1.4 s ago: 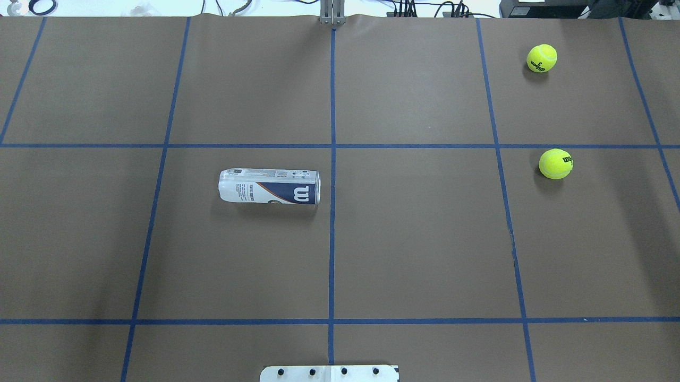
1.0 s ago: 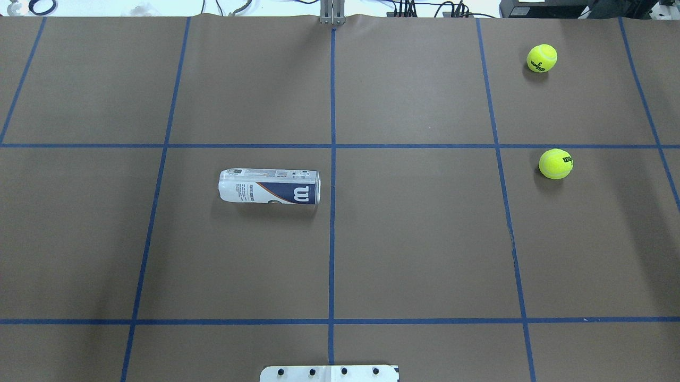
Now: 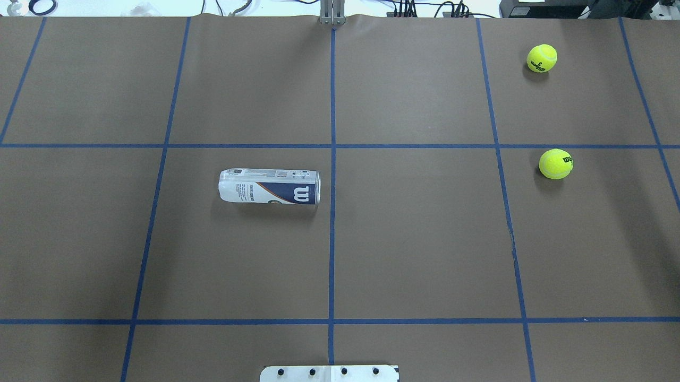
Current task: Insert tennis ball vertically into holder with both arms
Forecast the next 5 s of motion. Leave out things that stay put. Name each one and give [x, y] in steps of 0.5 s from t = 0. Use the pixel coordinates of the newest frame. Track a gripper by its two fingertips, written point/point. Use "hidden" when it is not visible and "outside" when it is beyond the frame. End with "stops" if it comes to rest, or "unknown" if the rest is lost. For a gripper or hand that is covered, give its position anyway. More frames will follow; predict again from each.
robot's left gripper: outside outside outside outside [45, 36]/[69, 69] [141, 44]/[156, 82] [208, 85]/[216, 125] [245, 101]/[250, 141] [270, 122]/[270, 164] [288, 150]/[287, 192] [307, 159]/[309, 199]

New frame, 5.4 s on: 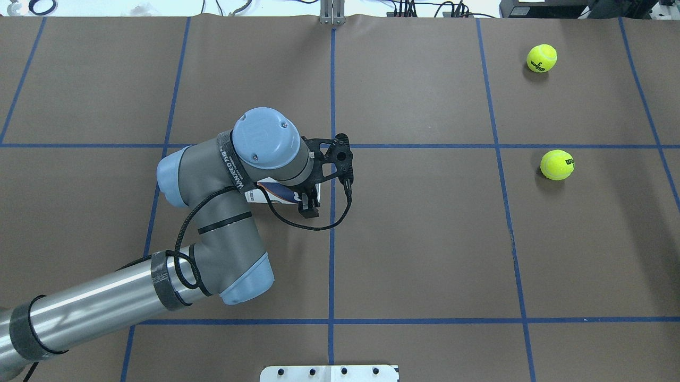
clear tennis ball can: [270, 187] [270, 187] [270, 188] [270, 188] [270, 184] [270, 180] [270, 177] [288, 167] [308, 158] [354, 153] [367, 143]
robot's left gripper: [309, 164]/[313, 203] [310, 168]/[315, 206] [314, 174]/[317, 212] [316, 175]/[319, 212] [317, 172]/[316, 208] [317, 168]/[313, 204] [316, 169]/[313, 201] [327, 161]/[324, 193] [359, 138]/[362, 175] [392, 119]/[405, 157] [384, 95]/[401, 130]

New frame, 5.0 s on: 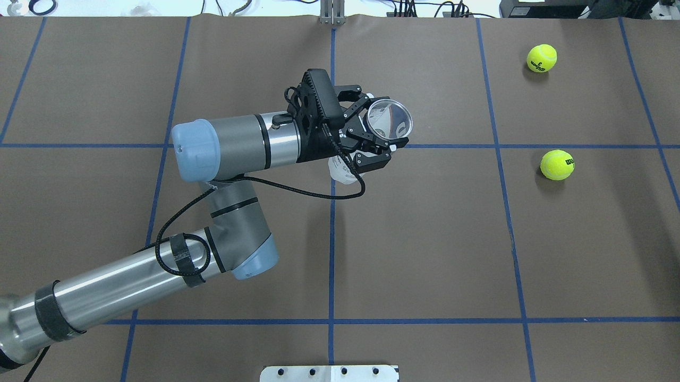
clear tennis ball can: [368, 142] [364, 126] [343, 137] [339, 140] [336, 142] [336, 147] [338, 151] [339, 153] [340, 155] stops
robot's left gripper: [383, 94]/[401, 129] [359, 84]/[378, 116] [341, 94]/[361, 118] [335, 97]/[355, 121] [333, 102]/[352, 127] [334, 108]/[353, 134] [336, 112]/[355, 137] [339, 115]/[358, 141] [340, 115]/[359, 141] [339, 116]/[359, 142] [338, 117]/[360, 147]
robot's right gripper: outside outside outside outside outside outside outside [628, 121]/[670, 126] [576, 135]/[617, 140] [555, 144]/[594, 147] [547, 147]/[585, 149]

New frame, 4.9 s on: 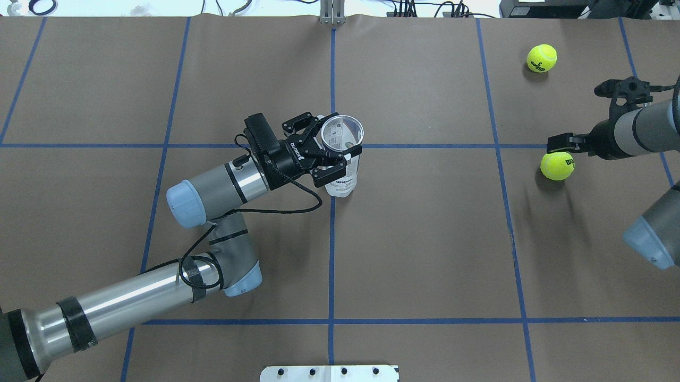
yellow tennis ball: [557, 164] [557, 164] [557, 164] [557, 164] [557, 164] [551, 160] [534, 147] [484, 118] [421, 107] [371, 112] [343, 117]
robot's right gripper: [548, 146]/[586, 148] [545, 147]/[583, 149] [544, 149]/[582, 150] [541, 154]/[577, 155] [537, 162]/[571, 162] [537, 163]/[562, 163] [517, 149]/[544, 149] [461, 114]/[494, 120] [400, 102]/[435, 114] [346, 104]/[382, 119] [325, 111]/[360, 125]

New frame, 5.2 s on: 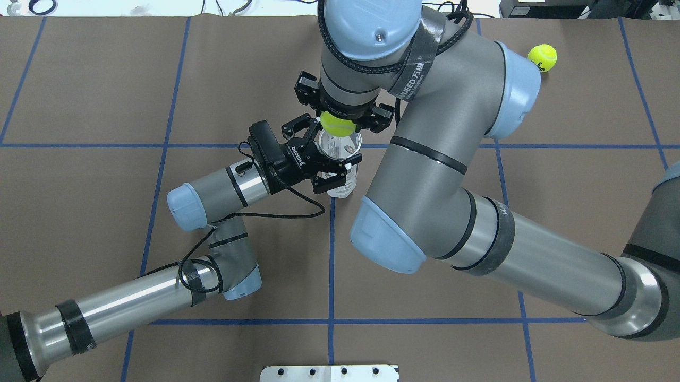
yellow tennis ball: [338, 118] [337, 126] [344, 161] [339, 171] stops
robot's right gripper: [323, 112]/[357, 125] [321, 122]/[355, 134] [315, 120]/[362, 137] [313, 120]/[361, 137] [334, 109]/[383, 122] [405, 73]/[454, 79] [500, 42]/[546, 39] [556, 30]/[594, 24] [564, 41]/[599, 35] [550, 45]/[584, 40] [534, 55]/[567, 52]

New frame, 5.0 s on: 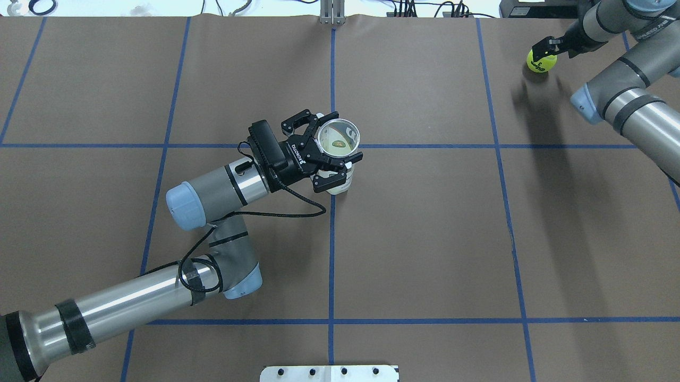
yellow tennis ball: [542, 58] [542, 58] [542, 57] [524, 31] [495, 12] [429, 27] [388, 61] [366, 87] [347, 110] [340, 129] [337, 148]
robot's right gripper: [534, 55]/[567, 52] [523, 58]/[556, 55] [526, 61]/[555, 58] [512, 35]/[538, 32] [478, 15]/[506, 18] [408, 26]/[439, 35] [368, 60]/[402, 72] [346, 86]/[380, 98] [329, 109]/[363, 119] [321, 119]/[356, 129] [314, 120]/[363, 133]

